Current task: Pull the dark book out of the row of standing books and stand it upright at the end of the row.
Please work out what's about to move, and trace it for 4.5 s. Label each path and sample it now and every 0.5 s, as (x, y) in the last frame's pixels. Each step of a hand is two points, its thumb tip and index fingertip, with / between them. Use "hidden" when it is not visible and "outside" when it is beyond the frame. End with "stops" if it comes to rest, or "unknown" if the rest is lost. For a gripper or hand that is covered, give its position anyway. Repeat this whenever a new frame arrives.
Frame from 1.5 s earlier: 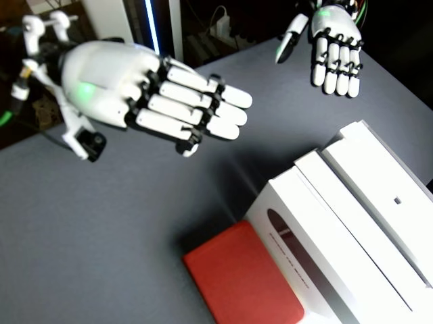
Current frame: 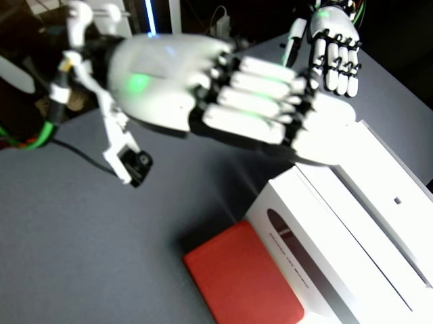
dark book with white page edges: (353, 231) (353, 231) (353, 230) (348, 220) (329, 194) (298, 161) (272, 144) (261, 148) (251, 152) (242, 155)
left robot hand: (274, 93)/(353, 113) (278, 116)/(355, 144) (280, 134)/(355, 168) (274, 125)/(347, 156) (253, 95)/(320, 114) (227, 67)/(281, 76) (202, 62)/(245, 78) (193, 51)/(244, 65) (184, 39)/(244, 51) (177, 30)/(244, 40)
right robot hand: (285, 67)/(313, 88) (285, 68)/(312, 88) (286, 70)/(311, 88) (288, 69)/(315, 88) (288, 68)/(315, 87) (291, 66)/(323, 86) (292, 65)/(325, 85) (294, 66)/(329, 83) (295, 66)/(333, 81) (297, 66)/(336, 80)

